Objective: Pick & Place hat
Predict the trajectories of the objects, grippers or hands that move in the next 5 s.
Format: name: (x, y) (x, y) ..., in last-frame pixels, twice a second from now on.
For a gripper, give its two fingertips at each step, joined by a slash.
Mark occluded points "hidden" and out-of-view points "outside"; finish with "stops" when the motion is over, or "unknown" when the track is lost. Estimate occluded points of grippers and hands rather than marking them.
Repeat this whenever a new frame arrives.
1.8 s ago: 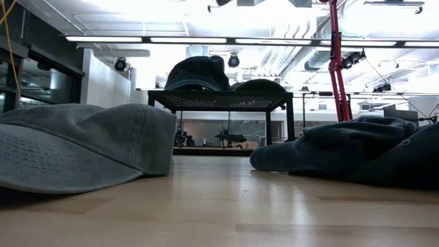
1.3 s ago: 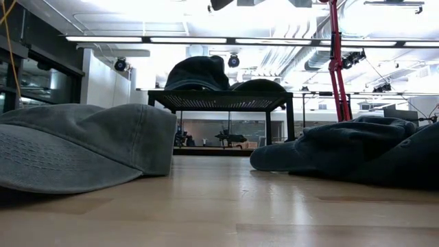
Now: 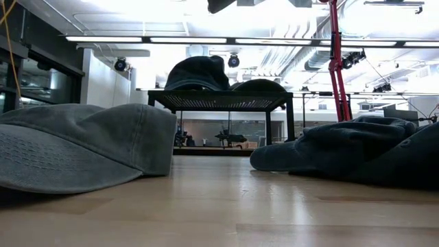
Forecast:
gray baseball cap: (222, 4) (223, 3) (224, 3) (227, 5) (255, 11) (298, 19) (272, 25) (253, 33) (259, 41) (262, 44) (265, 44)
robot's right gripper: outside outside outside outside outside outside (262, 2)/(262, 2) (266, 7)/(266, 8) (271, 13)/(271, 13) (271, 14)/(271, 14) (274, 17)/(275, 18)

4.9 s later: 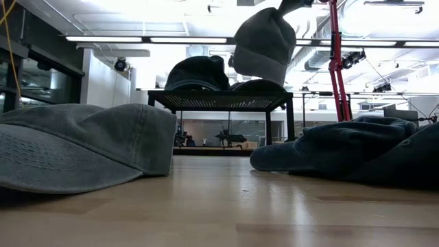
gray baseball cap: (264, 47) (267, 32) (263, 34) (263, 40) (260, 52) (253, 63) (253, 66) (253, 69) stops
robot's left gripper: outside outside outside outside outside outside outside outside outside (194, 2)/outside (235, 42)/(249, 33)
robot's right gripper: (274, 17)/(275, 18) outside/(279, 0) (274, 3)/(275, 4) (273, 11)/(274, 12) (267, 24)/(267, 24) (254, 48)/(254, 48) (249, 66)/(250, 66) (253, 51)/(255, 52) (270, 20)/(273, 27) outside outside

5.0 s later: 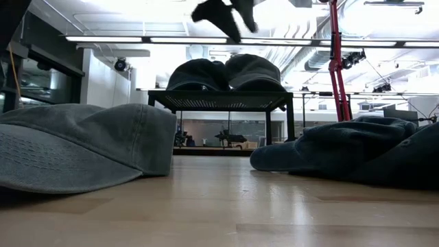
blue baseball cap: (340, 148) (340, 148) (340, 148) (342, 148) (354, 148) (366, 148) (376, 145) (383, 135) (391, 125) (394, 127) (386, 151)
black baseball cap: (409, 158) (409, 158) (409, 158) (409, 158) hidden hidden (412, 156) (413, 155) (416, 154) (417, 154) hidden
robot's left gripper: (235, 42)/(249, 33) (255, 113)/(275, 100) (246, 142)/(265, 132) (252, 143)/(269, 133) (258, 157)/(275, 145) (269, 149)/(278, 141) (279, 137)/(279, 136) (294, 112)/(295, 111) (311, 89)/(315, 79) (316, 88)/(327, 62) (309, 99)/(321, 76)

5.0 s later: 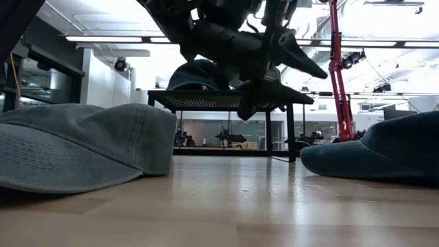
blue baseball cap: (386, 151) (386, 151) (386, 151) (387, 138) (388, 125) (388, 112) (386, 115) (384, 118) (378, 120) (372, 122) (366, 123)
black baseball cap: hidden hidden hidden hidden hidden (422, 143) (423, 143) (424, 143) (417, 145) (409, 147) (402, 149)
robot's left gripper: (309, 99)/(321, 76) (297, 114)/(308, 93) (285, 121)/(293, 99) (280, 126)/(288, 104) (277, 129)/(287, 107) (275, 126)/(285, 102) (274, 121)/(285, 95) stops
robot's right gripper: outside outside/(430, 51) outside outside outside (425, 78)/(425, 78) (431, 25)/(431, 25) outside (420, 83)/(420, 83) (404, 75)/(398, 80) (397, 75)/(397, 75)

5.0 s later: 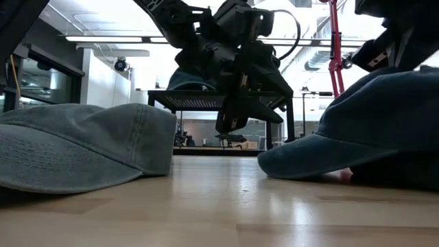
robot's left gripper: (276, 119)/(285, 93) (278, 71)/(284, 43) outside outside outside outside outside outside outside outside outside
robot's right gripper: (397, 75)/(397, 75) outside outside outside outside outside outside outside outside outside outside

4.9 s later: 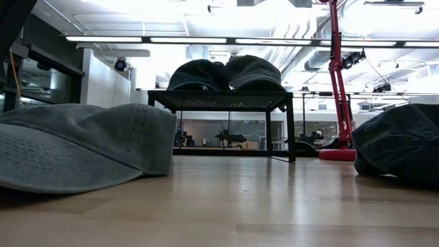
blue baseball cap: hidden hidden (274, 8) hidden hidden hidden hidden hidden hidden (223, 3) (222, 3)

